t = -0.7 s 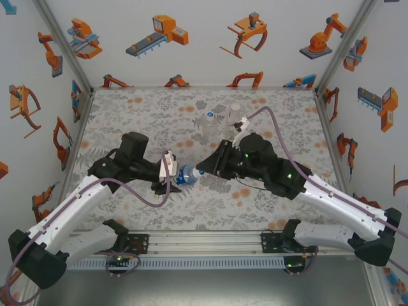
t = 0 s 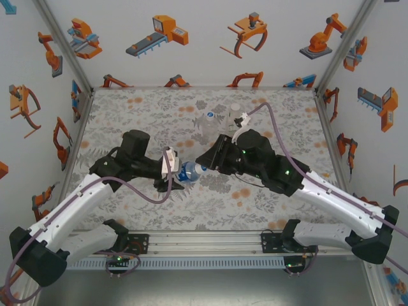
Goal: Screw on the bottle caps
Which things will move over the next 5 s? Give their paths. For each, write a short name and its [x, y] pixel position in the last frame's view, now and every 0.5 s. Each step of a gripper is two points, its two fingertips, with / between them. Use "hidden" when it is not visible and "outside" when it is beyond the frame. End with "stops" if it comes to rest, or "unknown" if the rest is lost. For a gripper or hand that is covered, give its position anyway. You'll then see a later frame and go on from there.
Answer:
clear bottle with blue label: [184, 173] [185, 171] [191, 170] [204, 166] [220, 150] [223, 141] [223, 137] stops
robot's left gripper: [189, 170]/[188, 184] [189, 167]/[189, 182] [189, 166]/[189, 180] [189, 159]/[189, 185] [189, 159]/[189, 185] [189, 159]/[190, 185] [189, 159]/[190, 184] [188, 156]/[190, 182] [167, 132]/[181, 152] [135, 146]/[155, 154] [125, 145]/[146, 148]
robot's right gripper: [203, 148]/[211, 151] [201, 150]/[209, 153] [203, 149]/[209, 151] [219, 144]/[225, 146] [222, 121]/[229, 121] [220, 118]/[227, 117] [218, 115]/[225, 114] [220, 113]/[233, 111] [251, 118]/[276, 116] [272, 152]/[295, 152] [276, 143]/[299, 146]

